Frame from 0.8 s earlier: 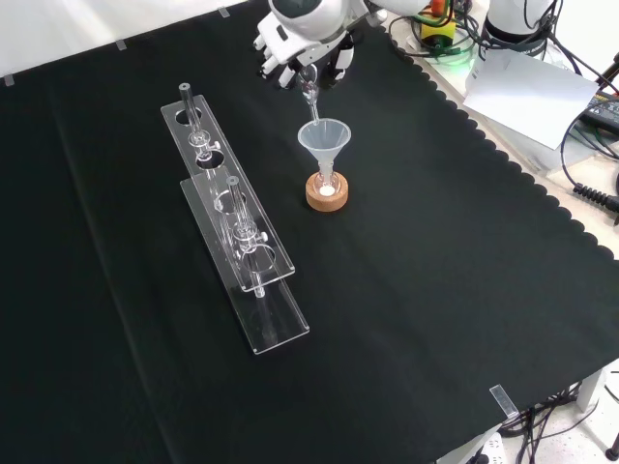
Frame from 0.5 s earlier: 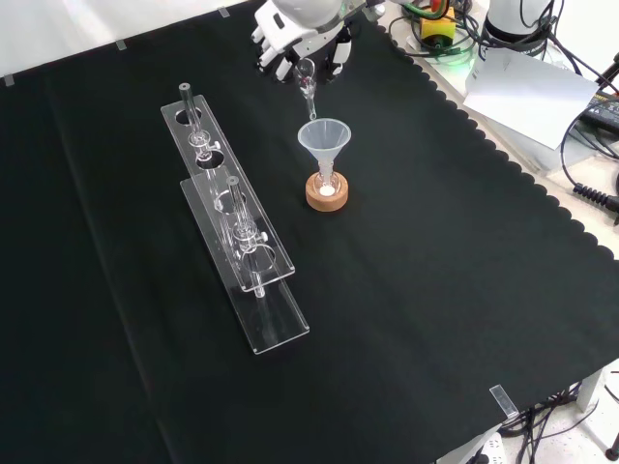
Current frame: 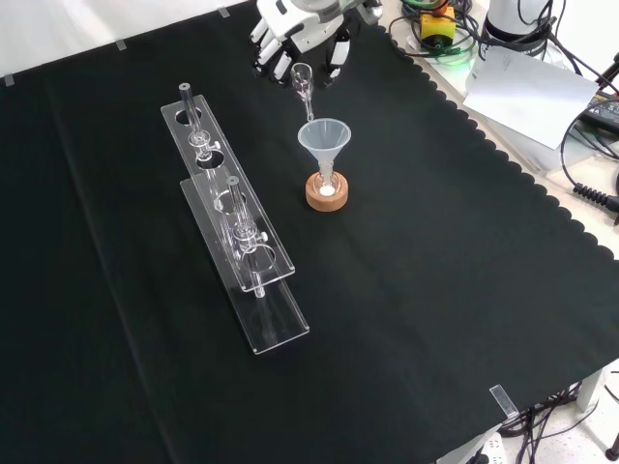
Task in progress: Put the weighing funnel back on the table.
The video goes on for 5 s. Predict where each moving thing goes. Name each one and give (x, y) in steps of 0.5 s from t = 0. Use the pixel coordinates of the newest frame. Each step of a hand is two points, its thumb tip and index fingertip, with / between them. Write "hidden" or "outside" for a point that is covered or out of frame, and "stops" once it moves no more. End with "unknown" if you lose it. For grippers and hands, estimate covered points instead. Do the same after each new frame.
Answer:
glass weighing funnel: (304, 85) (292, 85) (281, 87) (267, 100) (252, 112) (243, 121) (238, 127) (237, 131) stops
five-fingered robot hand: (322, 82)/(287, 83) (310, 82)/(277, 80) (298, 85)/(266, 80) (284, 98)/(252, 94) (267, 111)/(239, 105) (259, 119)/(230, 113) (254, 125)/(224, 120) (251, 130)/(223, 125) (253, 131)/(225, 126) (254, 128)/(220, 121) (254, 126)/(216, 117)

